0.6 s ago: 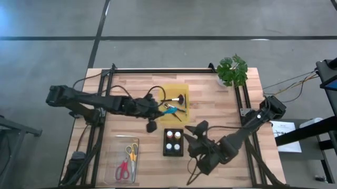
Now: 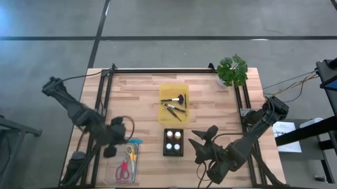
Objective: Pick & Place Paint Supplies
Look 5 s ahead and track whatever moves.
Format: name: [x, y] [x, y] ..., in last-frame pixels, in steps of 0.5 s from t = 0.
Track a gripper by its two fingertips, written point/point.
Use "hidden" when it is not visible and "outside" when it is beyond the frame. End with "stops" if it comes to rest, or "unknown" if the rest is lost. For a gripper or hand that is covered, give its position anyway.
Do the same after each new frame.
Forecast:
blue-handled scissors: [132, 141] [130, 147] [128, 154] [126, 161] stops
robot's left gripper: [128, 141]/[128, 141] [121, 157]/[121, 157] [121, 155]/[120, 160] [120, 155]/[118, 162] [137, 143]/[134, 148] [135, 132]/[134, 135] [134, 128]/[133, 131] [136, 119]/[135, 122] [135, 118]/[134, 121] stops
robot's right gripper: [189, 138]/[192, 131] [189, 138]/[192, 130] [189, 138]/[192, 131] [190, 139]/[193, 131] [191, 139]/[194, 131] [191, 139]/[194, 131] [191, 139]/[194, 131] [193, 137]/[196, 129] [194, 137]/[198, 129] [194, 139]/[198, 130] [176, 162]/[174, 153]

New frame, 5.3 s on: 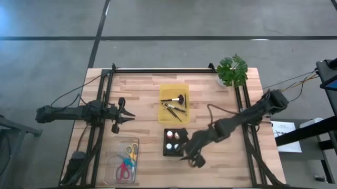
robot's right gripper: [179, 160]/[174, 151] [198, 141]/[194, 133] [207, 132]/[205, 124] [210, 128]/[208, 120] [212, 125]/[211, 117] [214, 121]/[213, 112] stops

